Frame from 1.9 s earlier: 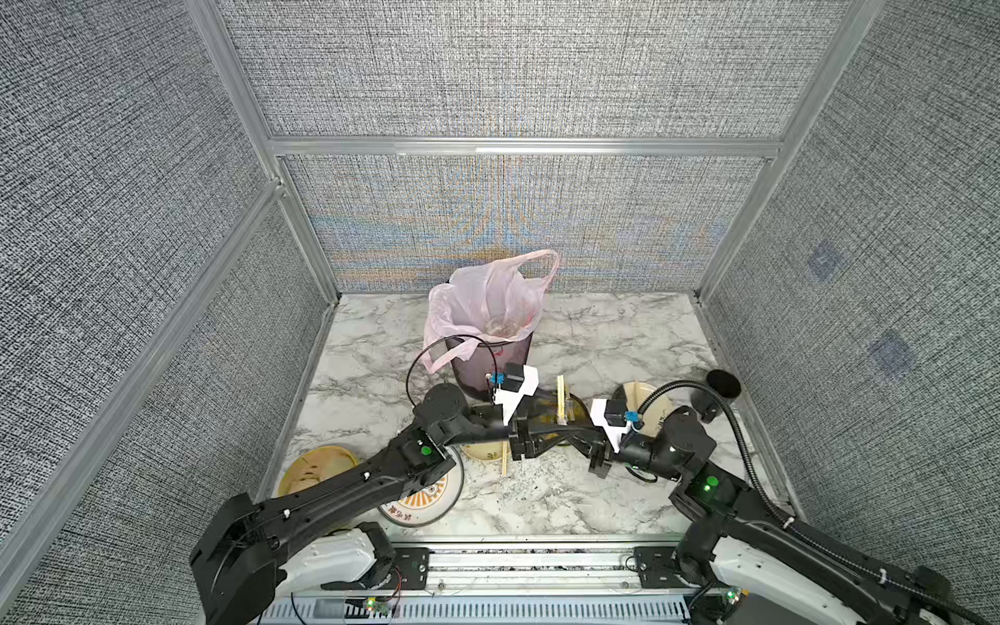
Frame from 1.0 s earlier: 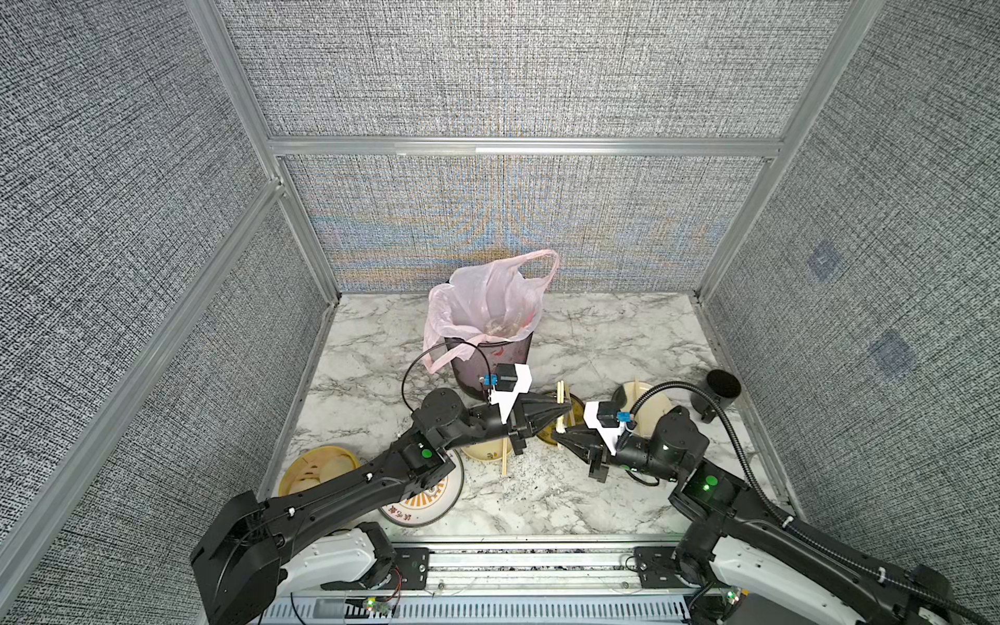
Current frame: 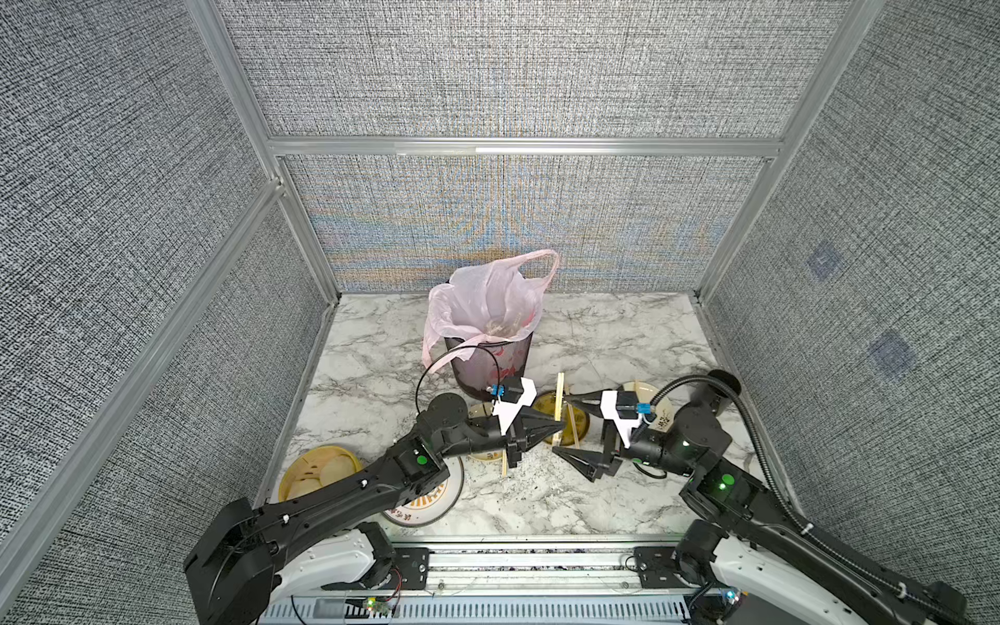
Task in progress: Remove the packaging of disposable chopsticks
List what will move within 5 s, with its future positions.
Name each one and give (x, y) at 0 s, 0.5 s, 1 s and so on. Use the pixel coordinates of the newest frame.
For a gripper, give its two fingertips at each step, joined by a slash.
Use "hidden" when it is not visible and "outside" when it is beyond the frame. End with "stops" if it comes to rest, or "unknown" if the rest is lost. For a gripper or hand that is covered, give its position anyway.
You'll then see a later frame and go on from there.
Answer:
clear plastic chopstick wrapper: (558, 416) (556, 427) (555, 432) (558, 430) (559, 428) (559, 430) (557, 434) (555, 443) (553, 454) (539, 424) (528, 397)
robot's left gripper: (563, 422)/(564, 424) (560, 435)/(561, 437) (560, 437)/(561, 440) (560, 444)/(561, 449) (555, 433)/(563, 456) (565, 436)/(566, 438) (564, 437)/(564, 439) (563, 436)/(564, 438) (560, 447)/(561, 451) (555, 464)/(555, 465) (519, 336)/(520, 337)
robot's right gripper: (553, 447)/(564, 399) (554, 413)/(558, 394) (553, 409)/(553, 407) (559, 404)/(560, 402) (557, 404)/(558, 402) (556, 407)/(556, 404) (550, 417)/(551, 410) (551, 418)/(551, 416) (554, 411)/(555, 409) (569, 391)/(570, 389) (556, 390)/(557, 389)

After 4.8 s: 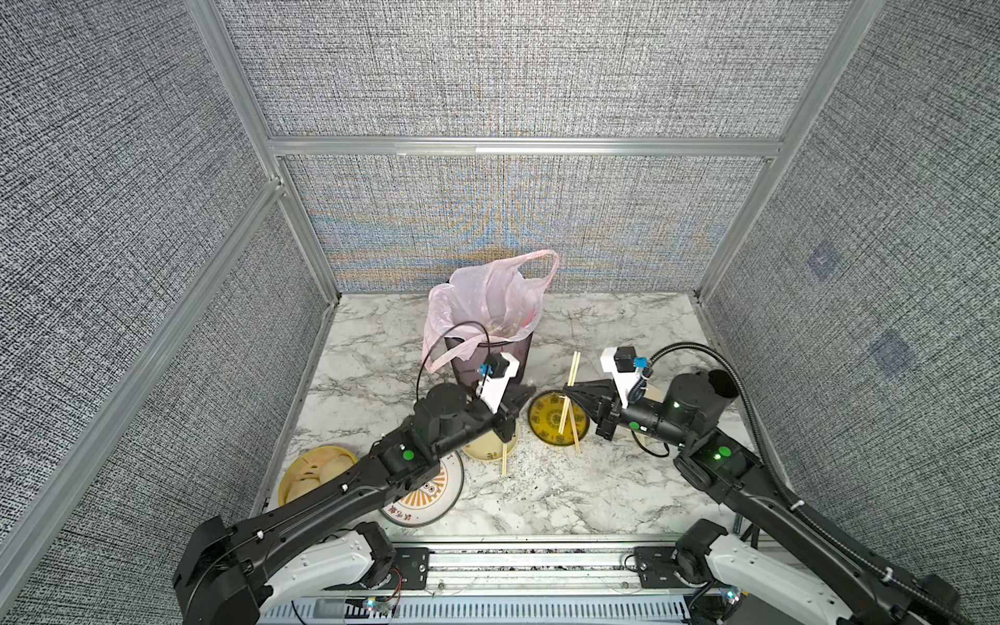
pair of wooden chopsticks: (569, 392) (566, 392) (565, 393) (556, 397) (522, 416) (482, 458) (454, 478) stops
robot's left gripper: (533, 386)/(534, 387) (503, 266)/(504, 266) (502, 292)/(504, 292) (472, 284)/(508, 291) (420, 332)/(467, 336) (399, 402)/(438, 397) (381, 425)/(405, 413) (379, 420)/(401, 407) stops
robot's right gripper: (563, 388)/(564, 387) (561, 386)/(561, 385) (559, 388)/(560, 387) (557, 388)/(558, 387) (515, 410)/(516, 410) (474, 452)/(475, 451) (443, 464)/(445, 464) stops

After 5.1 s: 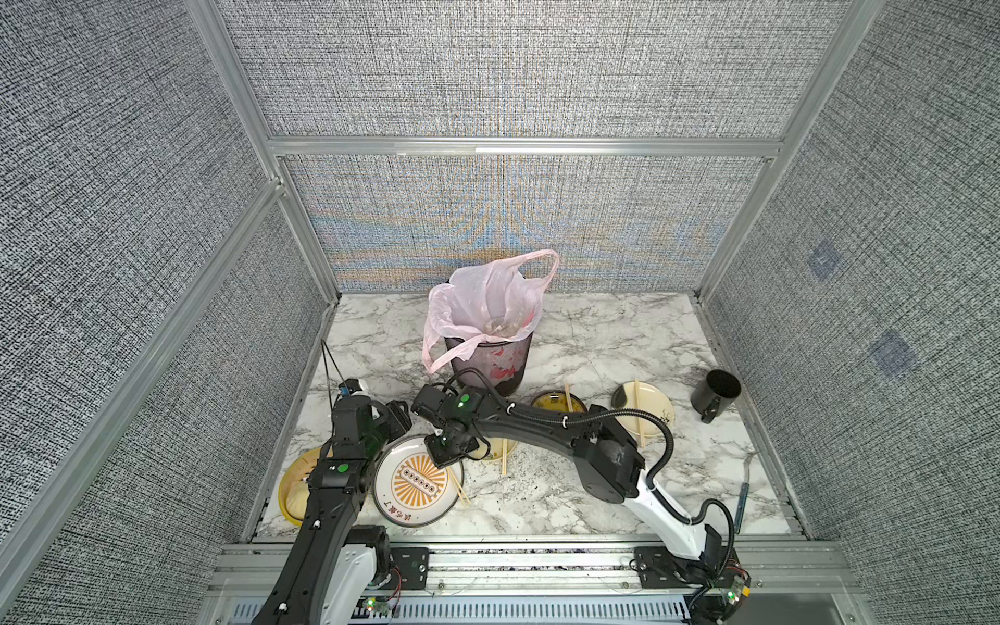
robot's left gripper: (385, 416)/(406, 404) (385, 415)/(406, 403) (386, 416)/(407, 404) (386, 416)/(407, 404) (387, 417)/(407, 405) (386, 416)/(407, 404) (386, 415)/(407, 404) (385, 415)/(406, 403) (384, 414)/(405, 403) (377, 408)/(412, 395) (369, 389)/(405, 374)
robot's right gripper: (441, 461)/(445, 459) (440, 458)/(446, 456) (441, 457)/(447, 455) (440, 456)/(445, 455) (437, 455)/(442, 453) (435, 455)/(442, 453) (432, 456)/(442, 453) (428, 458)/(443, 452) (432, 457)/(448, 449) (462, 456)/(493, 432) (592, 381)/(635, 371)

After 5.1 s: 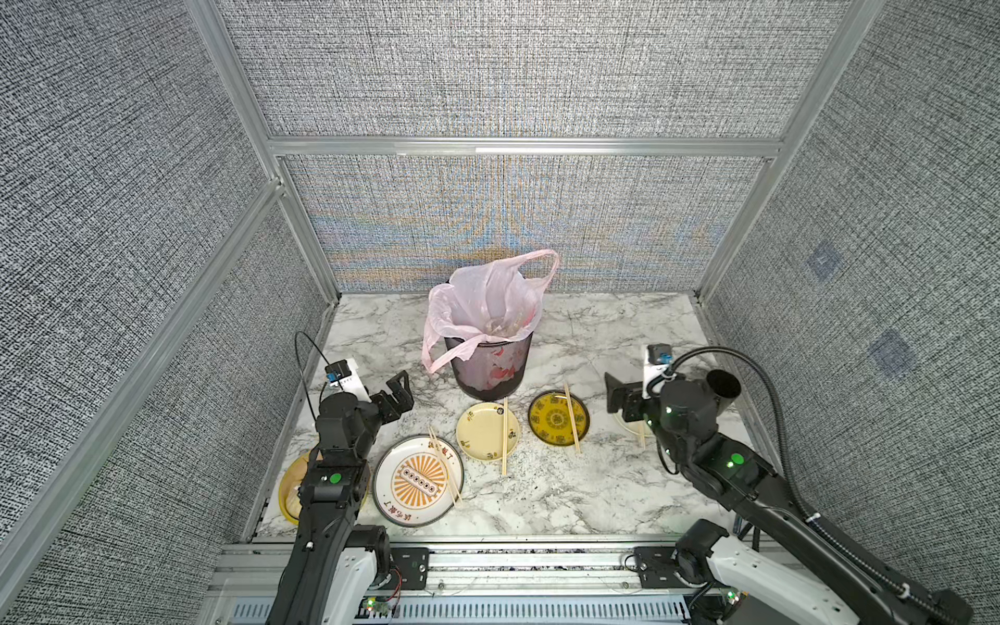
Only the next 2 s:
robot's left gripper: (368, 388)/(405, 373) (346, 384)/(387, 370) (357, 386)/(396, 377) (368, 379)/(407, 374) (368, 379)/(407, 374)
robot's right gripper: (608, 373)/(652, 368) (635, 376)/(675, 376) (649, 376)/(688, 380) (631, 377)/(668, 377) (630, 378)/(667, 379)

